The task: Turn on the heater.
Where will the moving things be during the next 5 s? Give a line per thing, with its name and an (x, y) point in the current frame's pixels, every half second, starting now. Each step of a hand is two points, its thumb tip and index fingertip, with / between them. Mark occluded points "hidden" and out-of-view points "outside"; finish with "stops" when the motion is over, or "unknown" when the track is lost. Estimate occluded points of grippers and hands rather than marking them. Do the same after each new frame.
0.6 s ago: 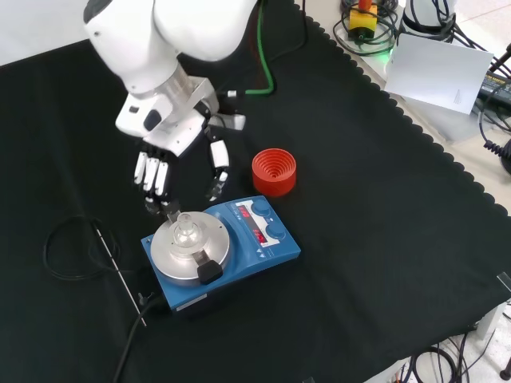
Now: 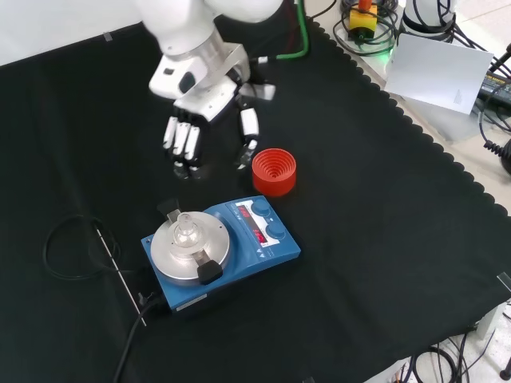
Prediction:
white and black five-fingered robot hand: (241, 166)/(196, 175) (266, 165)/(223, 177) (291, 164)/(250, 180) (309, 166)/(273, 186) (310, 172)/(283, 199) (313, 181)/(285, 212) (311, 186)/(283, 219) (307, 189)/(278, 221) (305, 190)/(275, 223) stops

